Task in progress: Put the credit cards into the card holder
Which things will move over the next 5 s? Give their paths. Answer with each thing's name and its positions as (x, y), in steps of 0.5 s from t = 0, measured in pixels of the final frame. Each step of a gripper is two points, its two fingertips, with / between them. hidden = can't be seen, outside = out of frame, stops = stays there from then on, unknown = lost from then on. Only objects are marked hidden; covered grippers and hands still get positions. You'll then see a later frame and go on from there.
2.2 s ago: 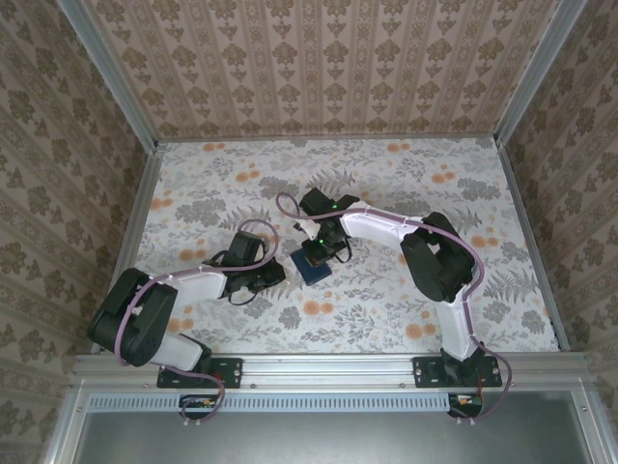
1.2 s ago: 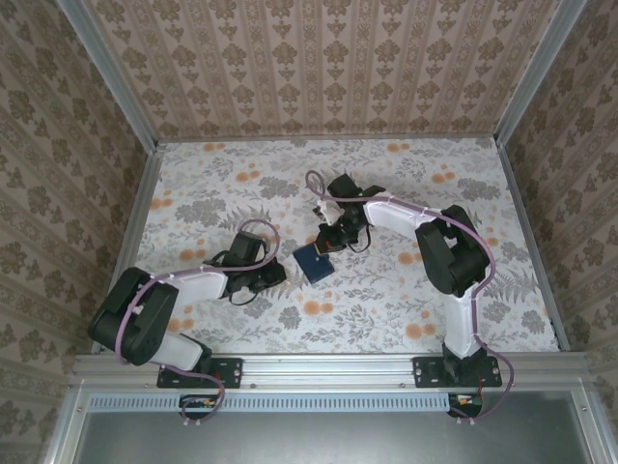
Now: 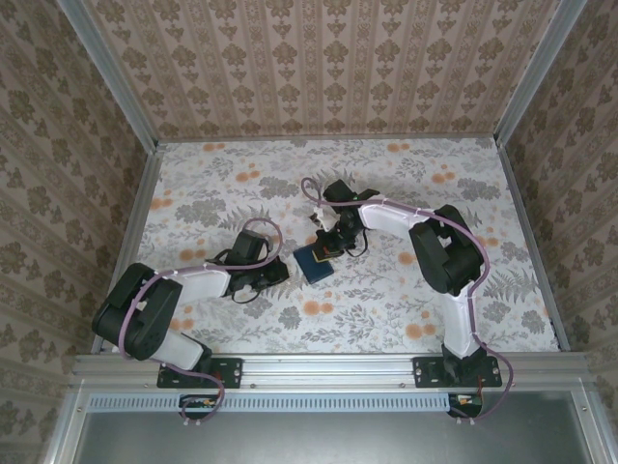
robot's left gripper: (288, 273)/(290, 272) (289, 273)/(291, 272) (290, 272)/(292, 272) (291, 272)/(292, 271) (291, 272)/(292, 271) (291, 272)/(293, 271) (292, 271)/(293, 271) (292, 271)/(293, 271) (292, 272)/(293, 271) (255, 227)/(279, 223) (191, 219)/(228, 217)
robot's right gripper: (317, 259)/(318, 259) (316, 261)/(317, 260) (316, 261)/(317, 261) (317, 257)/(318, 257) (318, 256)/(318, 255) (318, 256)/(319, 256) (317, 257)/(318, 257) (317, 258)/(318, 257) (317, 256)/(322, 256) (333, 208)/(353, 205) (406, 207)/(444, 209)

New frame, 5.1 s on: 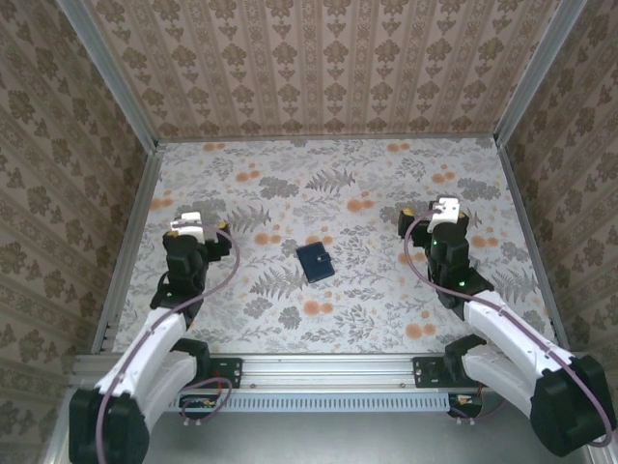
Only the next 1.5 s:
robot's right gripper: (411, 209)/(450, 210) (414, 221)/(450, 219) (420, 218)/(454, 218) (417, 212)/(451, 212)

